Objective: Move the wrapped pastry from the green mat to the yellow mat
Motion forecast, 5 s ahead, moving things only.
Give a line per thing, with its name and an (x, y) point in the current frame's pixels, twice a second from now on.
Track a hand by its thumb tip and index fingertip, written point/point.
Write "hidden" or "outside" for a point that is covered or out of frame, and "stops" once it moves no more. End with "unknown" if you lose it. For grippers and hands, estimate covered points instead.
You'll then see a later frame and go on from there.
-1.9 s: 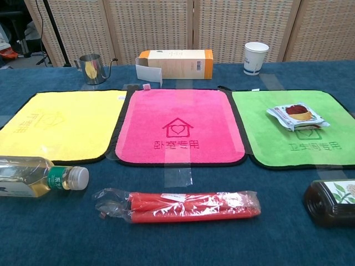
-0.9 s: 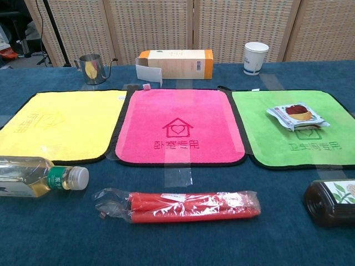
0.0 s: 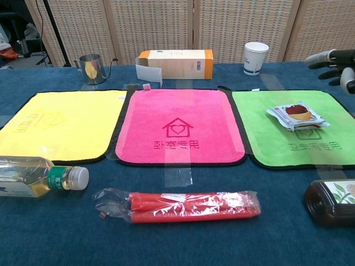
wrapped pastry: (298, 116) (298, 116) (298, 116) (298, 116) (296, 117) (287, 116) (274, 115) (261, 113) (254, 111) stops
right robot hand: (348, 70)/(306, 62) (333, 75)/(298, 72) (335, 89)/(303, 85) (340, 95)/(309, 91) (335, 103)/(304, 100) (321, 109)/(290, 106) (308, 111)/(277, 108) (293, 113)/(263, 110) (268, 114)/(238, 111) (266, 100)/(235, 97) (292, 91)/(260, 88)

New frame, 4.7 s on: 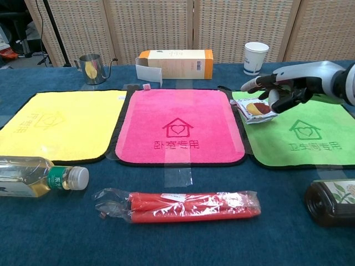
wrapped pastry: (255, 110) (255, 110) (255, 110) (255, 110) (247, 111) (227, 113) (213, 114) (207, 117) stops
left robot hand: outside (0, 133)/(5, 108) (0, 137)/(8, 111) (0, 142)/(12, 117) (0, 146)/(17, 121) (0, 148)/(18, 123) (0, 149)/(19, 124) (0, 152)/(22, 127) (0, 153)/(23, 128) (0, 144)/(16, 118) (0, 141)/(13, 116)
right robot hand: (273, 91)/(242, 89) (304, 90)/(272, 88) (289, 89)/(260, 88) (285, 95)/(256, 94) (274, 102)/(246, 102) (255, 110)/(226, 110) (239, 115)/(210, 115) (219, 121)/(189, 121) (195, 121)/(163, 122) (217, 99)/(180, 99) (289, 106)/(237, 99)

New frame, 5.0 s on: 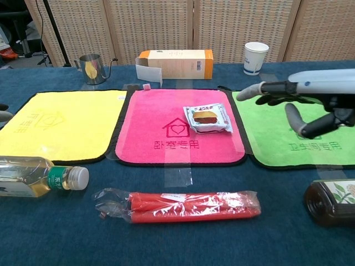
wrapped pastry: (207, 118) (207, 118) (207, 118) (207, 118) (207, 118) (207, 118) (207, 118) (207, 118) (206, 118) (186, 118) (164, 118)
left robot hand: (0, 141)/(13, 116) (0, 140)/(10, 115) (0, 140)/(22, 114) (21, 124)/(88, 90) (116, 104)/(161, 76) (170, 102)/(209, 88) (194, 112)/(227, 102) (207, 121)/(236, 113) (201, 128)/(231, 119) (180, 129)/(210, 119) (155, 128)/(187, 119)
right robot hand: (289, 106)/(237, 99) (330, 121)/(308, 109) outside outside outside outside outside outside outside outside outside

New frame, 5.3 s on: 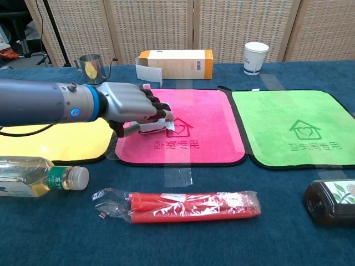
wrapped pastry: (151, 118) (123, 117) (115, 117) (114, 118) (114, 118) (99, 119) (72, 119) (57, 120) (61, 121) stops
left robot hand: (139, 127)/(172, 119) (108, 127)/(142, 118) (82, 129)/(119, 119) (74, 120)/(110, 109) (97, 122)/(130, 111) (87, 128)/(122, 117) (54, 128)/(91, 115) (32, 119)/(69, 96) (33, 102)/(64, 59) outside outside

